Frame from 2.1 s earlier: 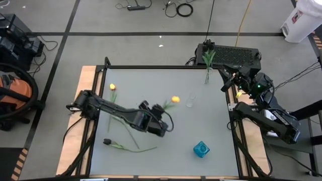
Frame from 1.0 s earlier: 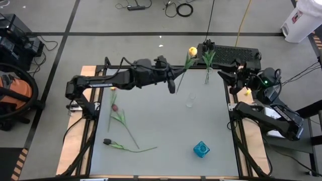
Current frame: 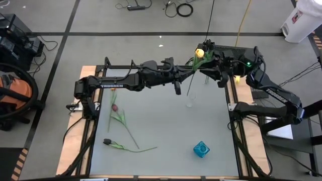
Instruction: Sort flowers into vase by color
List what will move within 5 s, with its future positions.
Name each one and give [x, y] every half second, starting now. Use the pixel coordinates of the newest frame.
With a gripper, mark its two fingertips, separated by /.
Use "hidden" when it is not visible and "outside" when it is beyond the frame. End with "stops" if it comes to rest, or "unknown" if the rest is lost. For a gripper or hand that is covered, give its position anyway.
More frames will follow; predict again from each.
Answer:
yellow tulip: [195, 70] [195, 71] [195, 71] [195, 71] [196, 71] [203, 71] [201, 71] [197, 72] [195, 77] [193, 81] [193, 83]
robot's left gripper: [194, 71]/[194, 71] [194, 72]/[194, 72] [194, 72]/[194, 72] [194, 72]/[194, 72] [194, 71]/[195, 74] [186, 68]/[187, 72] [182, 64]/[184, 68] stops
robot's right gripper: [200, 70]/[199, 65] [195, 77]/[193, 71] [196, 74]/[194, 68] [195, 71]/[195, 69] [195, 70]/[195, 70] [203, 68]/[203, 68] [201, 69]/[201, 69] [195, 69]/[195, 69] [194, 73]/[194, 73] [192, 77]/[192, 77] [192, 80]/[192, 78]

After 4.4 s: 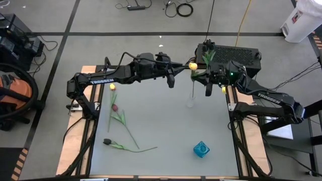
robot's left gripper: [182, 64]/[184, 68] [182, 66]/[183, 69] [178, 67]/[180, 70] [155, 72]/[158, 74] [129, 86]/[133, 87] [112, 96]/[116, 97] [103, 101]/[107, 101] [105, 103]/[109, 104] [109, 99]/[112, 99] [113, 98]/[116, 98] [109, 99]/[113, 99]
robot's right gripper: [192, 77]/[192, 76] [192, 80]/[193, 77] [192, 84]/[192, 78] [197, 88]/[198, 80] [205, 88]/[205, 79] [206, 88]/[206, 79] [204, 89]/[204, 80] stops

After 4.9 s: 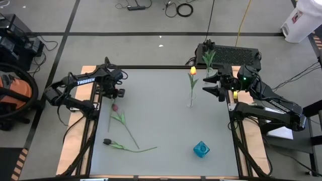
yellow tulip: [112, 106] [112, 106] [112, 106] [112, 106] [111, 106] [112, 101] [119, 82] [136, 67] [157, 68] [171, 75] [182, 75]
robot's left gripper: [110, 99]/[114, 99] [111, 97]/[114, 98] [110, 98]/[113, 99] [111, 98]/[113, 99] [113, 99]/[113, 99] [113, 94]/[113, 94] [120, 78]/[120, 78] [137, 62]/[137, 62] [158, 66]/[158, 66] [172, 74]/[172, 74] [183, 73]/[183, 73]
robot's right gripper: [203, 88]/[203, 80] [203, 87]/[203, 79] [203, 87]/[203, 79] [203, 87]/[203, 79] [203, 87]/[203, 79] [203, 87]/[203, 79] [203, 87]/[203, 79] [203, 88]/[203, 80] [203, 86]/[203, 78] [204, 86]/[203, 78] [209, 82]/[208, 72]

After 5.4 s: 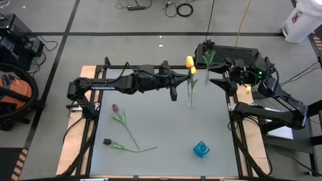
yellow tulip: [189, 77] [194, 80] [194, 78] [194, 76] [195, 77] [196, 77] [196, 78] [196, 78] [201, 77] [208, 75] [209, 75]
robot's left gripper: [190, 76]/[190, 76] [194, 80]/[194, 80] [194, 76]/[194, 76] [194, 74]/[194, 74] [196, 77]/[196, 77] [196, 77]/[196, 77] [196, 77]/[196, 77] [196, 77]/[196, 77] [196, 78]/[196, 79] [185, 69]/[187, 73] [175, 62]/[177, 66]
robot's right gripper: [210, 80]/[208, 70] [209, 80]/[207, 71] [207, 80]/[205, 71] [207, 80]/[205, 71] [201, 80]/[198, 71] [198, 78]/[196, 71] [194, 79]/[193, 74] [194, 77]/[193, 74] [195, 75]/[195, 75] [205, 71]/[205, 71] [218, 69]/[218, 69]

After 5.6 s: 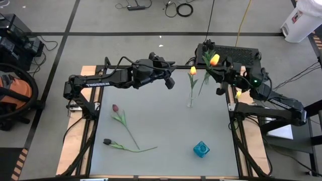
yellow tulip: [208, 74] [204, 76] [199, 77] [195, 78] [195, 83] [195, 88] [191, 90] [186, 92] stops
robot's left gripper: [175, 62]/[178, 65] [175, 62]/[177, 65] [175, 62]/[177, 65] [175, 62]/[177, 65] [175, 62]/[177, 65] [175, 62]/[177, 65] [175, 62]/[177, 65] [174, 63]/[177, 67] [159, 68]/[162, 71] [147, 81]/[150, 84] [130, 93]/[133, 94]
robot's right gripper: [207, 68]/[207, 68] [200, 69]/[200, 69] [196, 71]/[196, 71] [193, 74]/[193, 73] [194, 79]/[195, 73] [196, 83]/[197, 72] [195, 87]/[196, 78] [196, 92]/[198, 83] [202, 91]/[203, 81] [211, 90]/[211, 80] [219, 92]/[219, 82]

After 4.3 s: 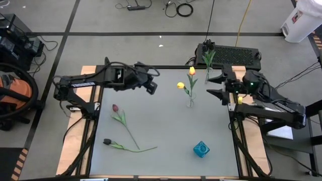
robot's left gripper: [151, 76]/[153, 78] [136, 89]/[139, 91] [128, 99]/[131, 101] [122, 121]/[125, 121] [118, 136]/[122, 136] [124, 144]/[128, 144] [125, 144]/[128, 146] [121, 148]/[122, 152] [123, 148]/[122, 152] [124, 151]/[123, 154] [131, 151]/[131, 155]
robot's right gripper: [207, 90]/[208, 81] [217, 90]/[217, 80] [220, 94]/[220, 84] stops

